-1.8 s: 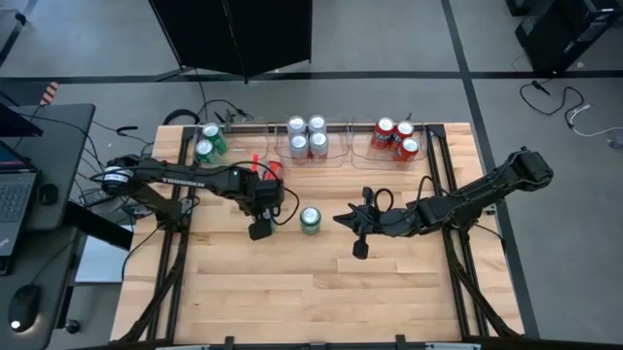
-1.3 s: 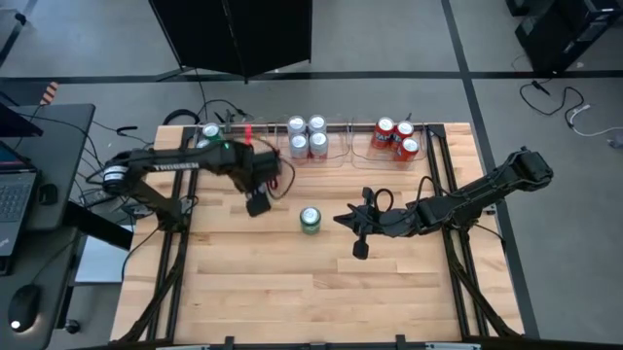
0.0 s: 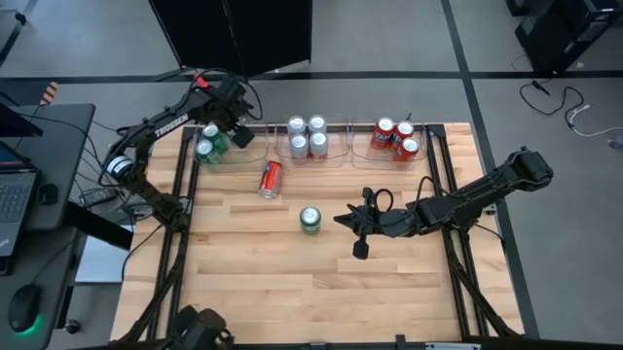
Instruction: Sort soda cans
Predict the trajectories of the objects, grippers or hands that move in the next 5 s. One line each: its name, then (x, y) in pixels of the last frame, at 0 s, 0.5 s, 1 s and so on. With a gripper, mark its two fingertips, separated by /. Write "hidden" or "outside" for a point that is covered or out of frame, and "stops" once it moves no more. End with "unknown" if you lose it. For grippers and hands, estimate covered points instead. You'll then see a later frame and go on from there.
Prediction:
green soda can: (310, 221) (310, 221) (310, 221) (310, 221) (310, 221) (309, 220) (307, 219) (298, 213) (290, 208) stops
robot's left gripper: (231, 125)/(243, 136) (233, 129)/(244, 141) (228, 124)/(241, 139) (224, 122)/(237, 137) (223, 119)/(235, 135) (233, 112)/(244, 128) (270, 153)/(271, 157) (281, 194)/(280, 195) (281, 195)/(280, 200) (284, 193)/(283, 210) (288, 191)/(288, 210)
robot's right gripper: (334, 220)/(334, 220) (334, 220)/(334, 220) (334, 220)/(334, 220) (334, 220)/(334, 220) (334, 220)/(334, 220) (328, 221)/(329, 219) (321, 228)/(321, 228) (309, 221)/(309, 221) (300, 211)/(300, 211) stops

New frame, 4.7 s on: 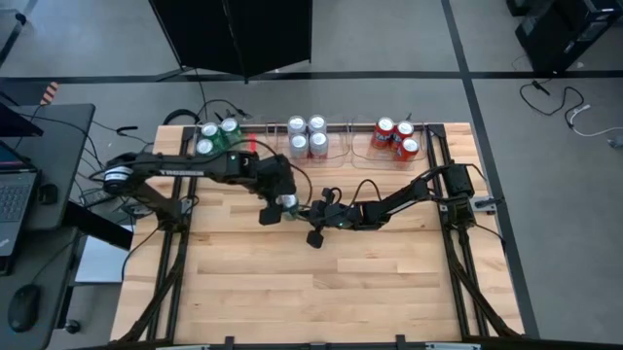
green soda can: (289, 207) (290, 207) (289, 205) (282, 194) (260, 167) (235, 149) (230, 149) (228, 149) (228, 149) hidden hidden
robot's left gripper: (287, 191)/(286, 210) (289, 193)/(289, 211) (289, 193)/(289, 206) (277, 179)/(280, 193) (257, 155)/(262, 169) (224, 138)/(234, 149) (224, 142)/(234, 150) (219, 142)/(232, 152) (218, 138)/(232, 151) (243, 157)/(249, 166) (256, 173)/(261, 182)

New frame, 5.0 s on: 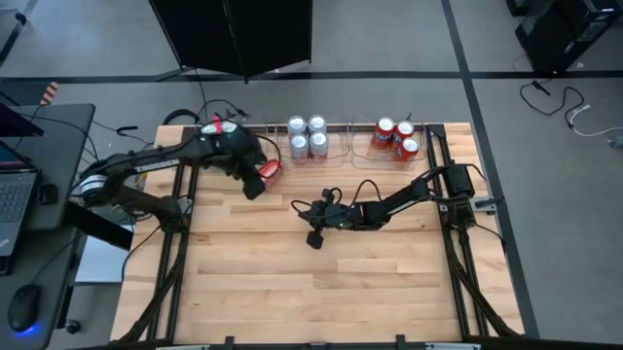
red soda can: (266, 175) (274, 176) (299, 185) (332, 194) (357, 200) (356, 201) (356, 202) (345, 202) (334, 202) stops
robot's left gripper: (256, 173)/(261, 182) (258, 167)/(261, 171) (270, 184)/(270, 185) (292, 204)/(292, 204) (301, 218)/(301, 218) (302, 215)/(302, 216) (316, 220)/(316, 220) (332, 222)/(332, 222) (330, 221)/(330, 221) (316, 213)/(316, 213) (301, 212)/(301, 212)
robot's right gripper: (299, 215)/(299, 215) (299, 216)/(299, 216) (301, 218)/(302, 218) (337, 196)/(341, 193) (355, 216)/(356, 216) (368, 209)/(369, 205) (386, 199)/(388, 198) (368, 203)/(368, 203) (355, 206)/(355, 205) (345, 215)/(350, 203) (339, 217)/(348, 197)

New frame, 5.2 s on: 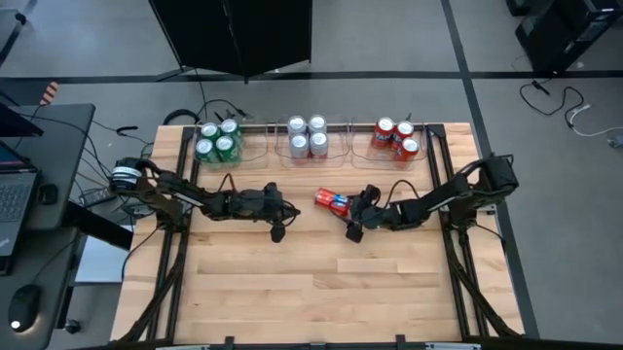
red soda can: (332, 201) (338, 197) (367, 153) (384, 145) (385, 148) (386, 149) (388, 148) stops
robot's right gripper: (339, 216)/(347, 198) (343, 213)/(351, 199) (373, 170)/(385, 156) (391, 155)/(402, 142) (391, 157)/(401, 143) (390, 158)/(399, 145) (388, 152)/(399, 137) (386, 144)/(396, 129) (355, 144)/(356, 143) (359, 175)/(359, 174) (376, 181)/(376, 181)

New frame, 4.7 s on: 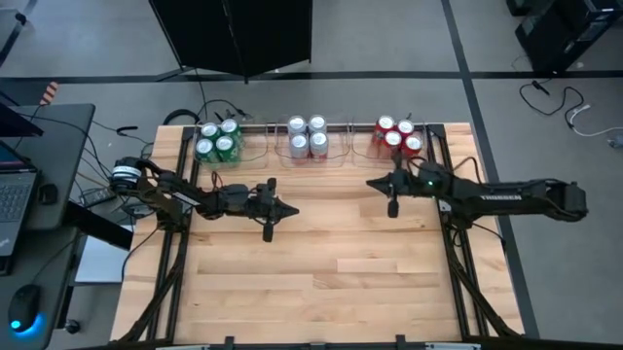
robot's left gripper: (299, 211)/(299, 211) (297, 209)/(297, 209) (272, 203)/(272, 203) (270, 199)/(270, 199) (265, 198)/(265, 198) (256, 194)/(256, 194) (243, 187)/(243, 187) (244, 191)/(244, 191) (244, 194)/(244, 194) (244, 187)/(244, 187) (243, 185)/(243, 185)
robot's right gripper: (366, 182)/(366, 182) (380, 182)/(380, 182) (388, 180)/(388, 180) (387, 182)/(387, 182) (387, 182)/(387, 182) (386, 182)/(386, 182) (386, 182)/(386, 182) (386, 183)/(386, 183) (384, 188)/(384, 188) (391, 176)/(391, 176) (391, 174)/(391, 174)

